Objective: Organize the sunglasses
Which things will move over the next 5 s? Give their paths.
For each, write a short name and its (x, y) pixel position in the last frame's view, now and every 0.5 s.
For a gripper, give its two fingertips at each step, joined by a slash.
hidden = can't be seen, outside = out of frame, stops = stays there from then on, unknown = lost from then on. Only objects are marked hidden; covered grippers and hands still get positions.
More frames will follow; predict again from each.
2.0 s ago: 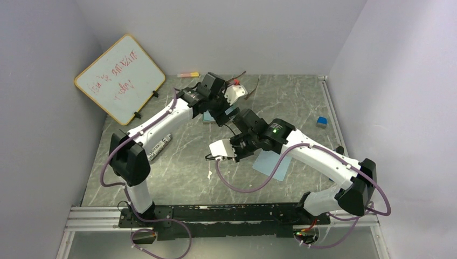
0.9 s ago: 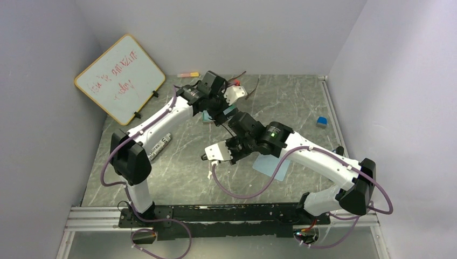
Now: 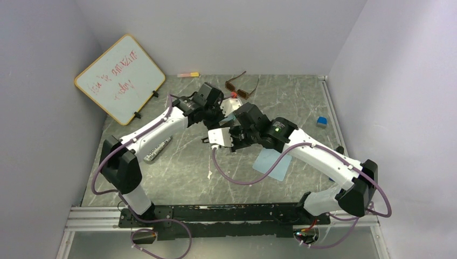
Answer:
black sunglasses: (218, 141) (218, 140) (219, 114) stops
robot's left gripper: (213, 112)/(221, 130) (188, 97)/(203, 111) (155, 105)/(172, 114) (150, 111)/(168, 119) (152, 112)/(170, 120) stops
robot's right gripper: (231, 138)/(231, 138) (231, 140)/(231, 139) (229, 116)/(229, 115) (230, 117)/(230, 117) (229, 114)/(229, 114) (227, 114)/(227, 114) (226, 116)/(226, 115) (226, 117)/(226, 117) (226, 116)/(226, 116) (226, 118)/(225, 116) (225, 120)/(224, 114)

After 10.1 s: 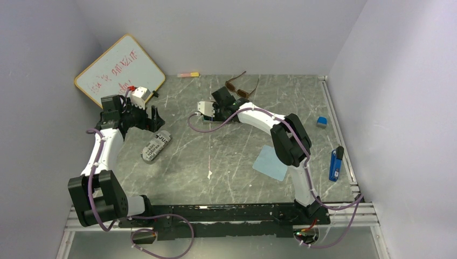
robot's left gripper: (148, 116)/(164, 122) (148, 116)/(164, 122) (148, 116)/(164, 122) (148, 116)/(164, 122) (148, 116)/(163, 122) (148, 116)/(163, 122) (148, 116)/(163, 122) (148, 116)/(163, 122) (148, 116)/(163, 122) (148, 115)/(164, 120) (177, 85)/(192, 94)
robot's right gripper: (225, 117)/(226, 110) (225, 111)/(226, 105) (222, 113)/(222, 108) (216, 112)/(216, 111) (214, 110)/(214, 109) (214, 108)/(214, 108) (213, 105)/(213, 105) (213, 108)/(213, 108) (214, 108)/(214, 108) (214, 109)/(215, 105) (220, 125)/(228, 112)

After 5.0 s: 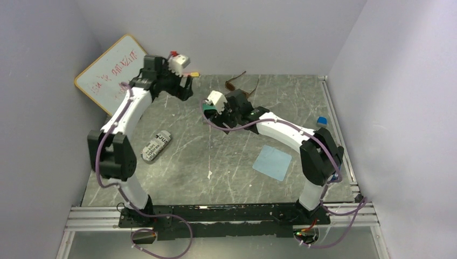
robot's left gripper: (178, 84)/(192, 94) (201, 88)/(214, 95) (209, 99)/(220, 104) (212, 107)/(222, 111) (213, 107)/(222, 110) (208, 104)/(218, 106) (207, 101)/(214, 102) (208, 103)/(213, 104) (211, 107)/(214, 108) (213, 108)/(214, 109) (216, 113)/(216, 113)
robot's right gripper: (220, 126)/(229, 113) (226, 131)/(237, 123) (220, 138)/(229, 131) (218, 137)/(227, 132) (221, 132)/(230, 126) (222, 132)/(235, 122) stops

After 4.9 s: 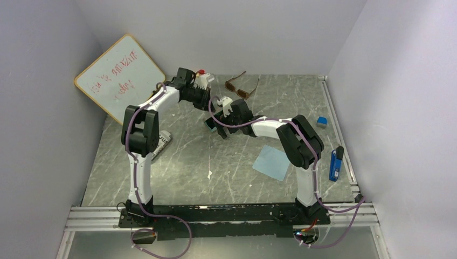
robot's left gripper: (215, 111)/(216, 112) (217, 124)/(218, 125) (209, 105)/(220, 113) (210, 118)/(221, 132) (205, 115)/(215, 129) (203, 116)/(214, 130) (203, 111)/(214, 124) (203, 109)/(214, 123) (200, 112)/(212, 125) (162, 119)/(177, 131) (147, 135)/(162, 144)
robot's right gripper: (219, 133)/(232, 122) (219, 133)/(232, 122) (229, 122)/(242, 110) (261, 103)/(278, 94) (262, 105)/(278, 96) (262, 106)/(278, 97) (262, 106)/(278, 97) (262, 106)/(279, 97) (262, 107)/(278, 98) (260, 109)/(275, 100) (259, 111)/(274, 101)

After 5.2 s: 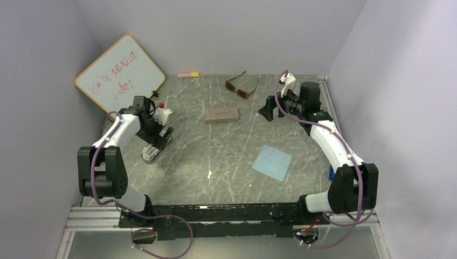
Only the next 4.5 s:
newsprint-patterned glasses case: (156, 146) (156, 146) (156, 146) (165, 141) (195, 129) (220, 122) (220, 124) (221, 126) stops
robot's left gripper: (148, 139)/(163, 149) (147, 141)/(161, 149) (148, 143)/(159, 150) (156, 138)/(166, 144) (189, 117)/(194, 125) (213, 121)/(215, 130) (216, 126)/(217, 135) stops
robot's right gripper: (259, 110)/(274, 101) (259, 110)/(273, 101) (259, 110)/(273, 101) (257, 112)/(270, 102) (232, 126)/(237, 111) (219, 131)/(220, 117) (219, 138)/(218, 124) stops

